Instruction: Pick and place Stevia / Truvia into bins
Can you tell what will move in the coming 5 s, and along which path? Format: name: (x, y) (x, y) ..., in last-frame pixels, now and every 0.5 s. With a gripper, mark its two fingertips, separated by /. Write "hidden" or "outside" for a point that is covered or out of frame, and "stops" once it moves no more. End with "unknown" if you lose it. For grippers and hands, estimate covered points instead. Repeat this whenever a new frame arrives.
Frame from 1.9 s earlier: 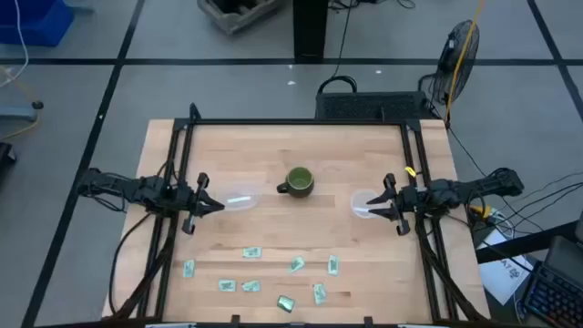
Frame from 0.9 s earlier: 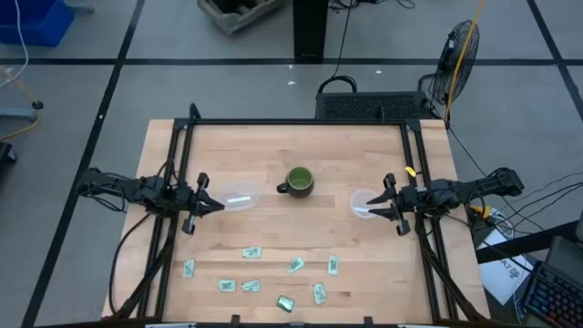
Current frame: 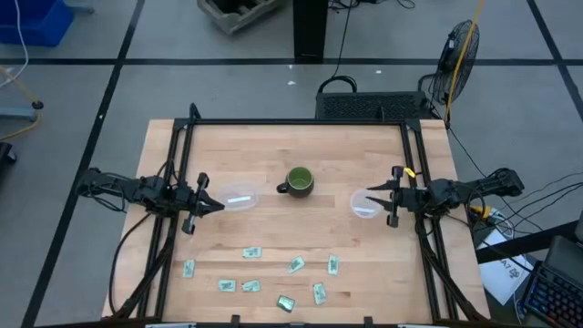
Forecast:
robot's right gripper: (365, 198)/(366, 191) (372, 201)/(371, 195) (389, 222)/(384, 216) (371, 202)/(369, 196) (353, 226)/(351, 219) (338, 260)/(335, 254) (339, 277)/(336, 271) (336, 280)/(333, 274) (334, 276)/(333, 274) (328, 267)/(328, 267) (332, 268)/(330, 264)

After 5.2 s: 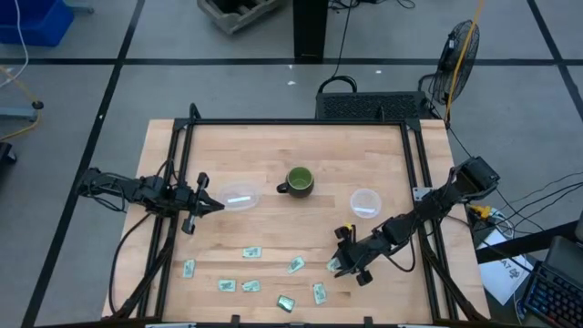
green sweetener packet: (334, 264) (335, 263) (334, 262) (329, 258) (338, 223) (348, 212) (358, 209) (365, 206) hidden (365, 207) (365, 207)
robot's right gripper: (336, 268)/(332, 259) (340, 265)/(336, 255) (338, 263)/(336, 257) (333, 258)/(332, 255) (342, 224)/(341, 223) (361, 204)/(361, 204) (365, 203)/(367, 199) (362, 204)/(366, 197) (338, 239)/(337, 230) (328, 273)/(324, 264) (316, 297)/(311, 283)

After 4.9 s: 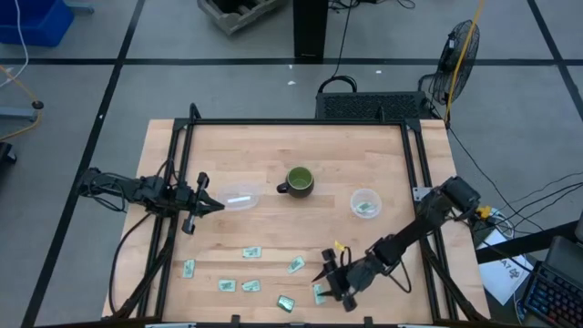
green sweetener packet: (319, 293) (319, 292) (320, 286) (320, 281) (328, 261) (345, 227) (355, 208) hidden (363, 209) stops
robot's right gripper: (317, 294)/(313, 281) (316, 300)/(312, 285) (318, 293)/(316, 282) (316, 285)/(315, 279) (319, 269)/(318, 263) (337, 227)/(339, 222) (355, 201)/(359, 197) (358, 199)/(365, 193) (329, 225)/(334, 213) (340, 242)/(340, 227) (363, 220)/(361, 207)

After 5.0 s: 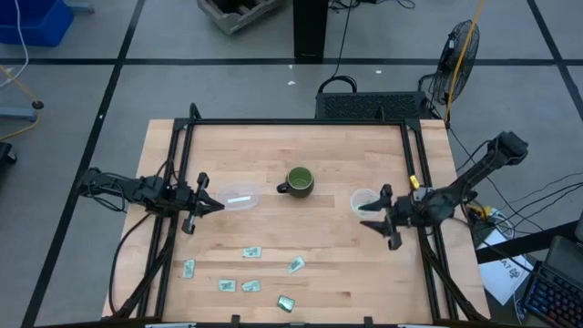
robot's left gripper: (223, 207)/(223, 208) (223, 207)/(223, 208) (223, 207)/(223, 208) (223, 207)/(223, 208) (223, 207)/(223, 208) (216, 196)/(215, 197) (229, 226)/(229, 227) (251, 257)/(250, 259) (255, 249)/(255, 253) (259, 250)/(258, 262) (259, 247)/(259, 255)
robot's right gripper: (363, 220)/(361, 207) (374, 214)/(372, 203) (376, 206)/(375, 199) stops

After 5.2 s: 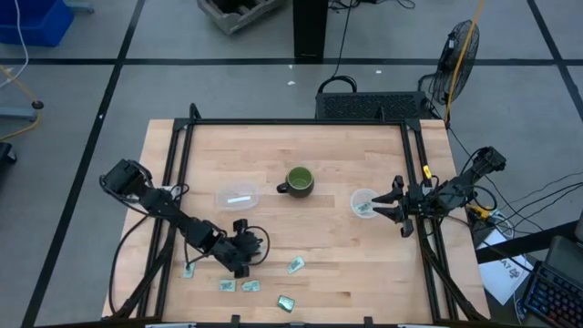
green sweetener packet: (256, 250) (260, 245) (257, 233) (249, 217) (241, 200) (239, 194) (242, 196) stops
robot's left gripper: (259, 247)/(260, 253) (262, 249)/(262, 251) (264, 243)/(264, 243) (255, 228)/(255, 229) (241, 197)/(241, 197) (240, 196)/(243, 201) (252, 244)/(251, 251) (250, 281)/(248, 288) (255, 289)/(253, 296) (259, 286)/(258, 293) (260, 278)/(260, 283)

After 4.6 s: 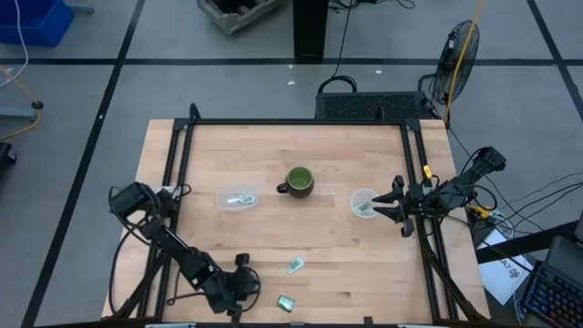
green sweetener packet: (254, 285) (255, 279) (253, 267) (245, 233) (237, 200) stops
green sweetener packet: hidden hidden hidden (227, 285) (227, 285) (227, 285) (227, 285) (227, 285) (227, 285) (230, 284) (238, 273)
robot's left gripper: (259, 284)/(258, 291) (260, 279)/(260, 282) (261, 276)/(261, 276) (251, 232)/(251, 233) (242, 197)/(242, 197) (242, 194)/(243, 195) (247, 203)/(250, 211) (238, 257)/(236, 267) (236, 278)/(234, 288) (236, 276)/(235, 286) (238, 276)/(238, 277)

